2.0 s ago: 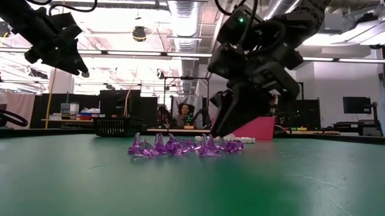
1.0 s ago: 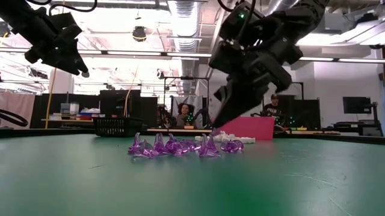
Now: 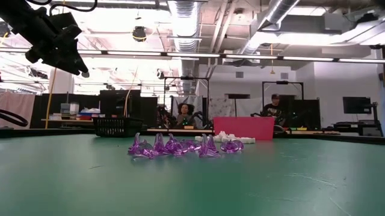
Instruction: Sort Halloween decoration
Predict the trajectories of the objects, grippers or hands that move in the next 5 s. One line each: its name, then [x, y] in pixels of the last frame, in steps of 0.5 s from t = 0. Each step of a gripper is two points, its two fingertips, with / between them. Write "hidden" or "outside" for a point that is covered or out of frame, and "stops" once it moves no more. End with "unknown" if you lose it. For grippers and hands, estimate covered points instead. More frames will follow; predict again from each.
robot's right gripper: outside outside outside [302, 65]/[296, 72] [216, 90]/[213, 94] [200, 119]/[195, 122] [202, 123]/[197, 125] [204, 133]/[200, 134] [202, 134]/[199, 135] stops

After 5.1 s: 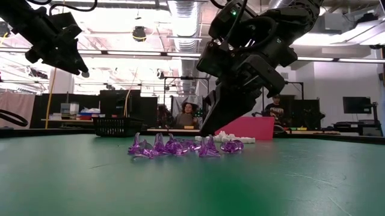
purple translucent ring: [205, 143] [211, 132] [226, 103] hidden hidden hidden hidden hidden hidden hidden hidden
robot's right gripper: [202, 135]/[201, 135] [205, 127]/[205, 127] [233, 87]/[233, 87] [326, 49]/[326, 49] outside outside outside outside [359, 28]/[357, 39] [232, 80]/[238, 85] [226, 130]/[235, 132]

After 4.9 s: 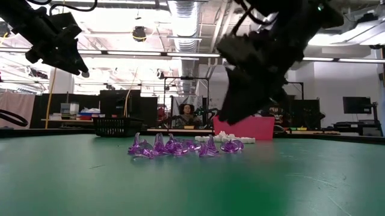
robot's right gripper: [220, 121]/[229, 125] [236, 132]/[244, 134] [230, 138]/[238, 139] [236, 144]/[242, 145] [239, 145]/[239, 145] [226, 124]/[226, 124] [298, 93]/[298, 93] outside outside outside outside

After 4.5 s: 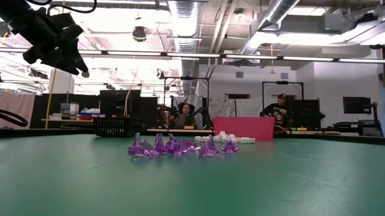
purple translucent ring: [230, 146] [230, 146] [230, 146] [230, 146] [230, 146] [229, 146] [226, 146] [267, 120] hidden hidden hidden
robot's right gripper: outside outside [275, 63]/[275, 69] [229, 111]/[230, 115] [225, 130]/[227, 132] [229, 156]/[231, 155] [232, 156]/[232, 156] [255, 129]/[255, 129] outside outside outside

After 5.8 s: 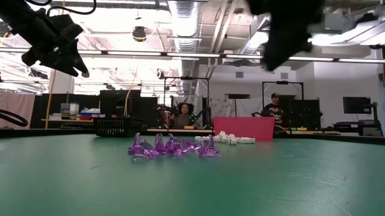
robot's right gripper: [264, 63]/[268, 72] [217, 116]/[220, 121] [208, 135]/[212, 137] [207, 145]/[210, 145] [205, 152]/[206, 152] [206, 141]/[206, 141] [292, 103]/[292, 104] outside outside outside outside

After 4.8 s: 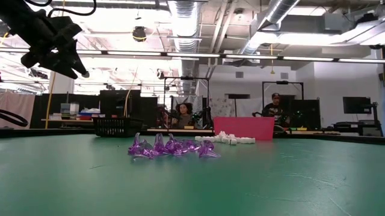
purple translucent ring: [205, 146] [205, 146] [205, 146] [205, 146] [205, 146] [205, 146] [203, 146] [201, 145] [222, 130] [307, 90] hidden
robot's left gripper: [78, 78]/[86, 74] [77, 80]/[85, 75] [74, 83]/[81, 77] [72, 85]/[80, 79] [72, 87]/[80, 82] stops
robot's right gripper: outside outside [231, 61]/[233, 65] [211, 98]/[215, 103] [205, 134]/[213, 136] [193, 143]/[203, 146] [203, 150]/[209, 151] [207, 150]/[207, 150] [224, 129]/[224, 129] [300, 89]/[300, 89] outside

